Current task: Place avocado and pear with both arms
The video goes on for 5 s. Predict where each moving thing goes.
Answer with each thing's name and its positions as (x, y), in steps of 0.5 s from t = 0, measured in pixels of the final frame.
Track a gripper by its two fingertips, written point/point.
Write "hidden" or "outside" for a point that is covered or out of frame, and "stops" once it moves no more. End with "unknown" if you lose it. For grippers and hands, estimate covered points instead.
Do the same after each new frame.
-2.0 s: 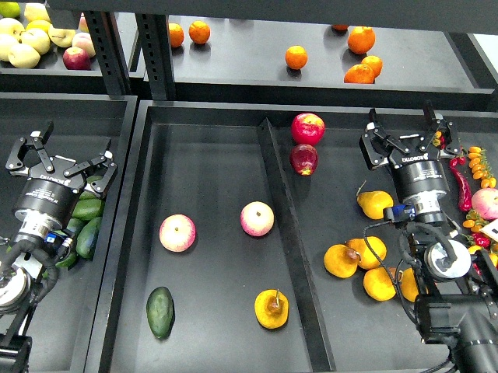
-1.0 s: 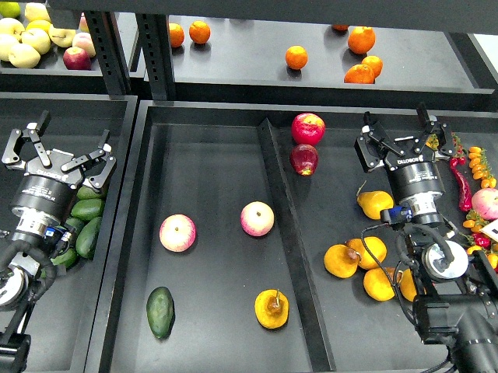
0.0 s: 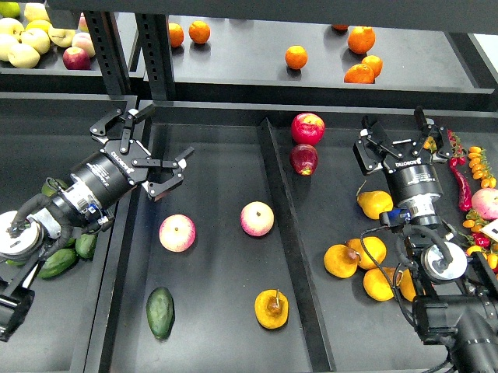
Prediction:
dark green avocado: (160, 312) (160, 312) (160, 312) (160, 312) (160, 312) (160, 312) (160, 312) (160, 312) (170, 315) (174, 315) (175, 317)
robot's left gripper: (178, 134)/(196, 181) (190, 210)/(168, 253) (170, 267)/(132, 292) (158, 275)/(119, 295) (157, 285)/(118, 303) (169, 280)/(130, 297) (178, 267)/(140, 283) (181, 276)/(142, 293) (191, 293)/(153, 310) (189, 301)/(151, 319) (186, 309)/(151, 326)
robot's right gripper: (412, 122)/(366, 129) (413, 127)/(367, 133) (415, 131)/(369, 137) (415, 132)/(369, 138) (415, 134)/(369, 139) (415, 133)/(369, 138) (414, 135)/(369, 141) stops

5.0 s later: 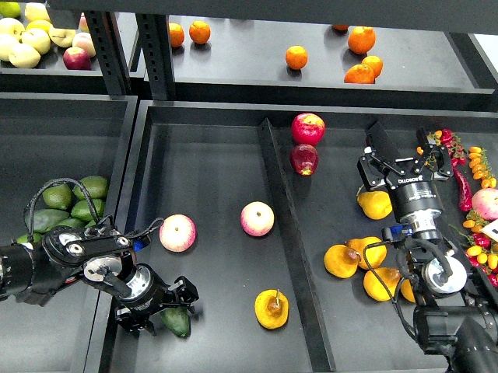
dark green avocado: (175, 317) (170, 320) (178, 309) (153, 240) (82, 248) (50, 264) (68, 281) (68, 287) stops
robot's left gripper: (186, 309)/(151, 326) (176, 312)/(159, 321) (185, 301)/(169, 308) (174, 241)/(159, 250) (89, 233)/(72, 245) (57, 253)/(37, 271) (59, 249)/(26, 280) (77, 236)/(48, 269) (86, 166)/(78, 207) (100, 111)/(126, 153) (76, 120)/(117, 151)

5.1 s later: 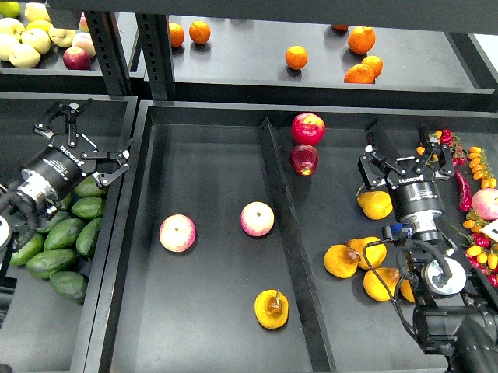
robot's left gripper: (69, 121)/(112, 151) (36, 109)/(88, 132) (21, 134)/(75, 151) (18, 135)/(73, 150) (21, 137)/(75, 151) (27, 137)/(80, 153) (28, 136)/(82, 152) stops
robot's right gripper: (419, 136)/(373, 141) (421, 135)/(375, 140) (413, 134)/(366, 140) (402, 132)/(357, 141) (357, 116)/(323, 150) (299, 182)/(298, 225) (315, 234)/(337, 267) (307, 225)/(328, 260) (286, 247)/(313, 277) (274, 266)/(304, 294) (274, 280)/(304, 308)

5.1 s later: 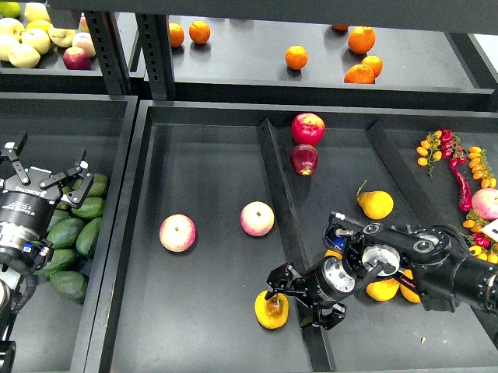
yellow pear: (272, 309) (274, 309) (276, 300) (278, 290) (300, 279) (322, 267) (339, 264) (346, 273) (344, 289) (343, 302) (344, 304)
robot's left gripper: (33, 135)/(86, 151) (38, 135)/(92, 152) (39, 135)/(93, 152) (43, 136)/(95, 153) (45, 138)/(97, 155) (45, 138)/(97, 156) (45, 138)/(98, 156) (48, 139)/(100, 156) (49, 139)/(100, 157) (52, 141)/(103, 159) (53, 142)/(104, 160)
robot's right gripper: (273, 285)/(303, 312) (280, 298)/(298, 313) (281, 294)/(291, 303) (282, 284)/(288, 291) (284, 246)/(289, 254) (325, 232)/(329, 242) (350, 271)/(355, 281) (354, 286)/(361, 299) (347, 282)/(364, 311) (345, 248)/(363, 285) (358, 185)/(356, 226)

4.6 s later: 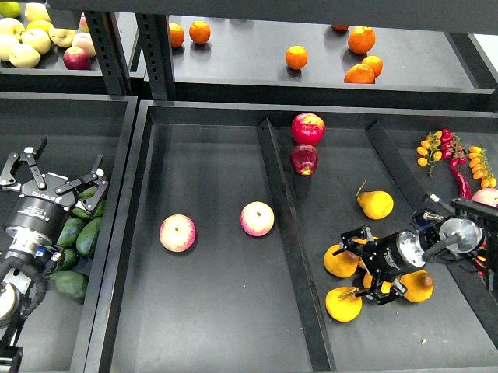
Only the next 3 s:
robot's left gripper: (52, 141)/(103, 159) (53, 144)/(103, 162) (52, 150)/(102, 167) (56, 152)/(106, 170) (89, 165)/(135, 186) (109, 182)/(153, 204) (115, 188)/(157, 211)
robot's right gripper: (347, 239)/(363, 278) (359, 181)/(354, 222) (341, 144)/(313, 177) (337, 123)/(298, 140) (345, 138)/(305, 157) (335, 195)/(297, 215) (336, 207)/(298, 226)

